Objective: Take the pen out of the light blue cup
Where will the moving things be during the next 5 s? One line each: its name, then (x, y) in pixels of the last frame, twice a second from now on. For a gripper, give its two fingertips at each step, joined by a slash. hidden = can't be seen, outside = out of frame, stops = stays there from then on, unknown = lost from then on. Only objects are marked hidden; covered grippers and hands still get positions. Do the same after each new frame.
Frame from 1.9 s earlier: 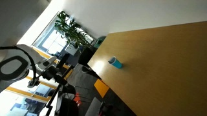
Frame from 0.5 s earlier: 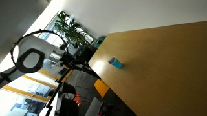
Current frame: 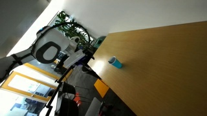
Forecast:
gripper: (94, 59)/(85, 65) (95, 57)/(86, 64) (97, 56)/(89, 63) (100, 56)/(94, 64) (100, 59)/(95, 66) (101, 59)/(97, 66) (105, 60)/(103, 67) (107, 57)/(106, 65) (108, 56)/(107, 63) (108, 59)/(107, 62) (111, 59)/(110, 63)

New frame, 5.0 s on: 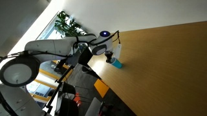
dark pen: (114, 64) (114, 64) (114, 64) (114, 64) (114, 64) (114, 64) (114, 64) (113, 63) (110, 62) (106, 59) (102, 56)
gripper: (111, 59)/(110, 63) (113, 59)/(112, 62) (113, 59)/(112, 62) (113, 60)/(112, 63) (112, 61)/(112, 64) (112, 61)/(111, 64) (112, 62)/(112, 63) (111, 61)/(111, 62) (107, 60)/(107, 61) (104, 57)/(104, 58) (100, 54)/(100, 55)

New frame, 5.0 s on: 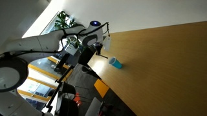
dark pen: (102, 56) (101, 54) (107, 51) (118, 52) (126, 58) (131, 62) (134, 64) (137, 65) (140, 64) (143, 63) (144, 63)
gripper: (100, 54)/(100, 55) (98, 52)/(98, 53) (103, 49)/(103, 50) (114, 49)/(114, 50) (124, 54)/(123, 55) (128, 58)/(127, 59) (132, 60)/(131, 61) (134, 61)/(133, 61) (137, 58)/(132, 61) (135, 53)/(127, 60) (125, 51)/(117, 59)

